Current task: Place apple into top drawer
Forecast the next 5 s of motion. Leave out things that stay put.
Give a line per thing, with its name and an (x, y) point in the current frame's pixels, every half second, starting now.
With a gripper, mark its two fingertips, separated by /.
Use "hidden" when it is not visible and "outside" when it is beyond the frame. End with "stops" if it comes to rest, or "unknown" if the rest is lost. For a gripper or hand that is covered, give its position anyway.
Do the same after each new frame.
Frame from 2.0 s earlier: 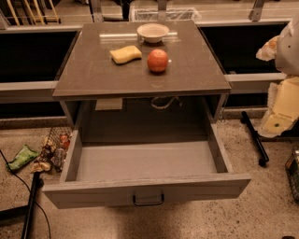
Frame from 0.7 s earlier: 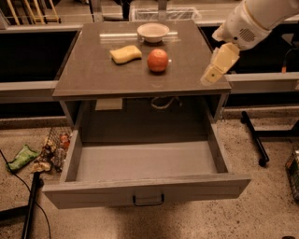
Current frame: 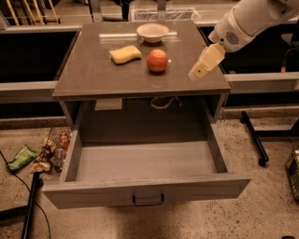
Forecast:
red apple: (157, 61) (157, 61) (157, 61) (157, 61) (157, 61) (157, 61) (157, 61) (160, 61) (159, 62) (158, 64) (154, 69)
robot gripper with yellow fingers: (192, 77)/(210, 37) (180, 75)/(200, 41) (162, 71)/(186, 42) (153, 70)/(178, 44) (149, 68)/(171, 47) (147, 66)/(164, 50) (146, 63)/(156, 53) (149, 65)/(159, 53) (148, 65)/(158, 53) (147, 68)/(157, 55) (143, 74)/(152, 57)

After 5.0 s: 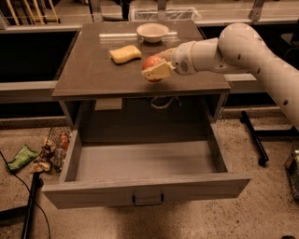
red apple: (154, 69) (152, 85) (151, 101) (151, 115) (155, 123) (157, 125) (157, 127) (160, 134) (163, 136) stops
robot gripper with yellow fingers: (143, 74)/(152, 57) (141, 91)/(151, 73) (139, 108)/(149, 89) (139, 122)/(149, 103) (142, 129)/(153, 112) (146, 130)/(156, 115) (145, 133)/(156, 118) (148, 138)/(159, 125) (151, 141)/(162, 127) (153, 139)/(165, 127) (153, 143)/(176, 124)

